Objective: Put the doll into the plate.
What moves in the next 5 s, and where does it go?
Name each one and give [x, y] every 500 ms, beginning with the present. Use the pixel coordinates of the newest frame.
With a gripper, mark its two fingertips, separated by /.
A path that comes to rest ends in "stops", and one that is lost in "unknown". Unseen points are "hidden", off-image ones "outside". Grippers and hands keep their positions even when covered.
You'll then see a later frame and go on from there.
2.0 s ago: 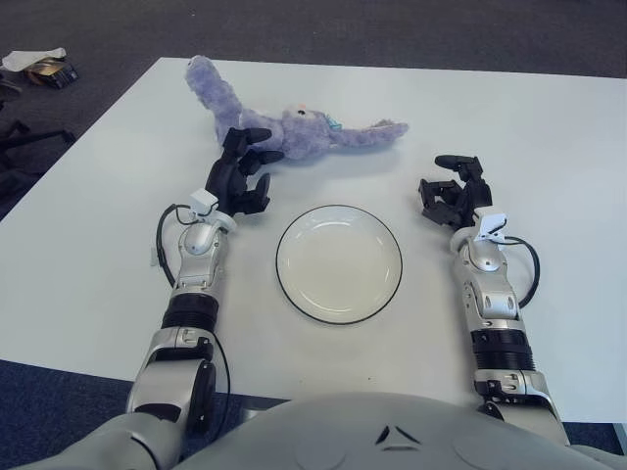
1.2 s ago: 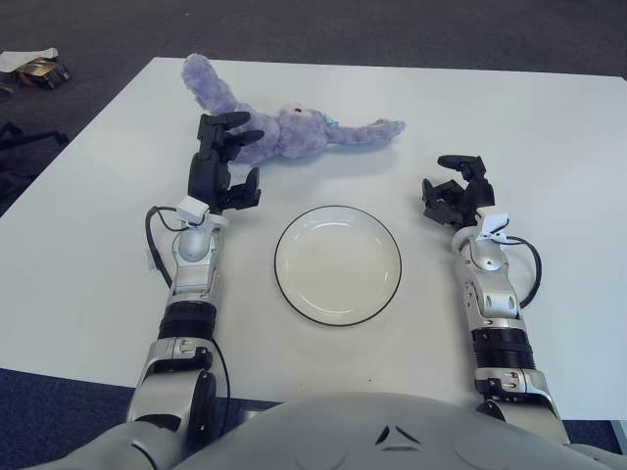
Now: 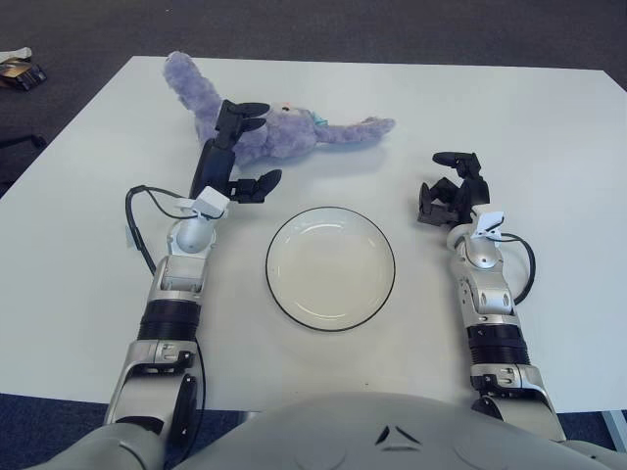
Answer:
left gripper: [280, 170]/[270, 107] [283, 154]/[270, 77] [277, 146]/[266, 65] [272, 147]/[264, 67] [270, 147]/[264, 72] [269, 146]/[264, 75] [268, 149]/[264, 83] [267, 152]/[265, 91] [263, 151]/[261, 88] [251, 147]/[255, 81] [240, 144]/[250, 73]
right gripper: [424, 182]/[433, 158] [424, 177]/[434, 157] [423, 175]/[433, 157] [423, 174]/[432, 156] [422, 173]/[430, 155] stops

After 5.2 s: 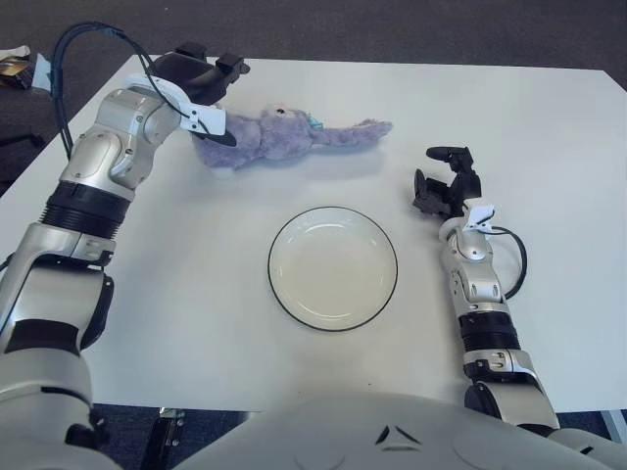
left gripper: [236, 143]/[248, 70] [220, 128]/[239, 48] [211, 115]/[227, 34] [207, 114]/[215, 38] [199, 124]/[220, 54] [191, 134]/[225, 70] [188, 136]/[223, 75] [186, 132]/[221, 74] [198, 132]/[228, 78] [211, 133]/[237, 84] [217, 134]/[242, 88]
right gripper: [418, 169]/[426, 152] [418, 169]/[426, 152] [416, 168]/[424, 151] [416, 168]/[424, 151] [415, 168]/[423, 151] [414, 167]/[421, 151] [396, 163]/[401, 144] [384, 153]/[387, 132] [368, 134]/[371, 109] [355, 119]/[358, 91] [353, 116]/[355, 85]

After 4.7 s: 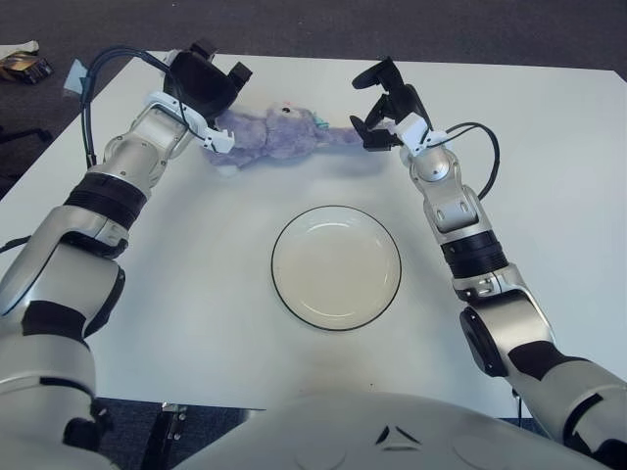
left gripper: [216, 134]/[240, 86] [218, 134]/[243, 89] [218, 135]/[242, 93] [218, 135]/[241, 96] [218, 137]/[244, 98] [224, 136]/[253, 96] [235, 140]/[265, 98] [248, 143]/[276, 99] [260, 142]/[287, 98] [264, 141]/[292, 96] [264, 140]/[296, 98]
right gripper: [351, 116]/[354, 85] [354, 117]/[356, 85] [353, 114]/[354, 83] [352, 112]/[353, 81] [351, 114]/[352, 82] [350, 112]/[351, 80] [353, 111]/[355, 80] [360, 110]/[361, 80] [366, 107]/[367, 75] [366, 110]/[367, 78] [369, 112]/[369, 81]

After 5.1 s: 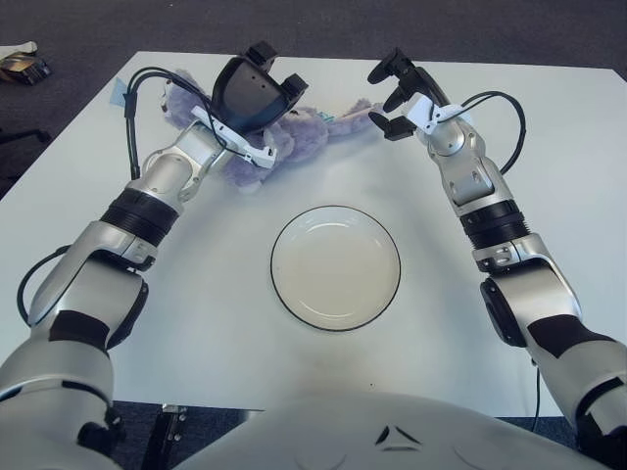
left gripper: [264, 140]/[297, 98] [268, 144]/[300, 103] [277, 139]/[299, 101] [281, 139]/[297, 100] [266, 140]/[277, 101] [265, 141]/[261, 104] [240, 105]/[217, 57] [204, 74]/[170, 28] [188, 71]/[150, 28] [180, 98]/[146, 63] [187, 116]/[162, 89]
right gripper: [369, 113]/[369, 81] [368, 116]/[365, 84] [360, 120]/[353, 85] [347, 121]/[337, 83] [341, 124]/[330, 86] [331, 127]/[319, 91] [327, 129]/[315, 94] [325, 128]/[313, 94] [324, 126]/[312, 92] stops

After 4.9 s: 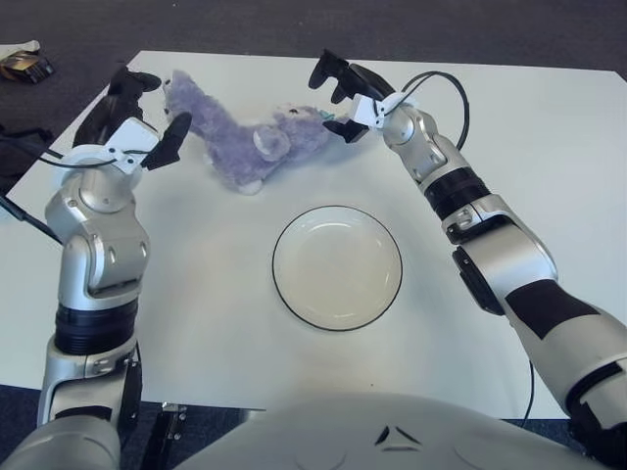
left gripper: [189, 115]/[161, 82] [176, 123]/[166, 114] [179, 112]/[173, 112] [186, 112]/[177, 114] [189, 108]/[181, 114] [190, 107]/[184, 116] [192, 108]/[180, 118] [193, 112]/[177, 113] [186, 115]/[171, 111] [200, 125]/[180, 121] [210, 128]/[186, 125]

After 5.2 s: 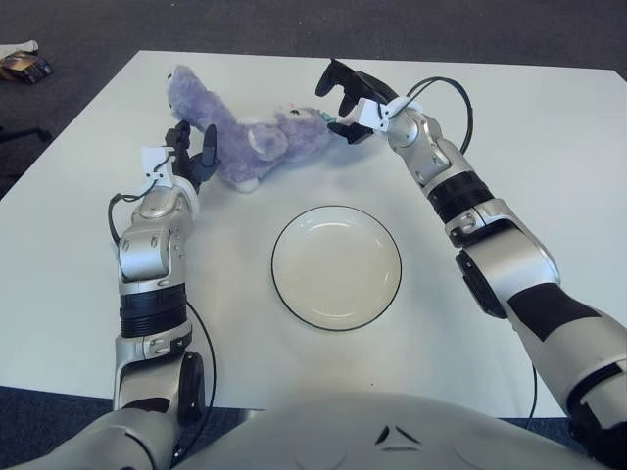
purple plush rabbit doll: [268, 131] [266, 129] [267, 128] [267, 127] [270, 127] [280, 128] [293, 129] [306, 131] [320, 133] [327, 134] [330, 135]
left gripper: [213, 124]/[187, 122] [216, 119]/[190, 120] [215, 114]/[190, 117] [215, 105]/[198, 117] [218, 104]/[203, 118] [225, 103]/[211, 117] [232, 103]/[222, 117] [243, 104]/[234, 115] [257, 108]/[246, 113] [266, 112]/[256, 113] [271, 112]/[259, 113]
right gripper: [328, 124]/[318, 95] [329, 124]/[320, 95] [329, 127]/[320, 97] [332, 127]/[323, 98] [334, 126]/[326, 97] [337, 123]/[328, 93] [341, 114]/[334, 83] [345, 105]/[340, 72] [348, 101]/[344, 70] [355, 113]/[349, 84] [366, 129]/[351, 98]

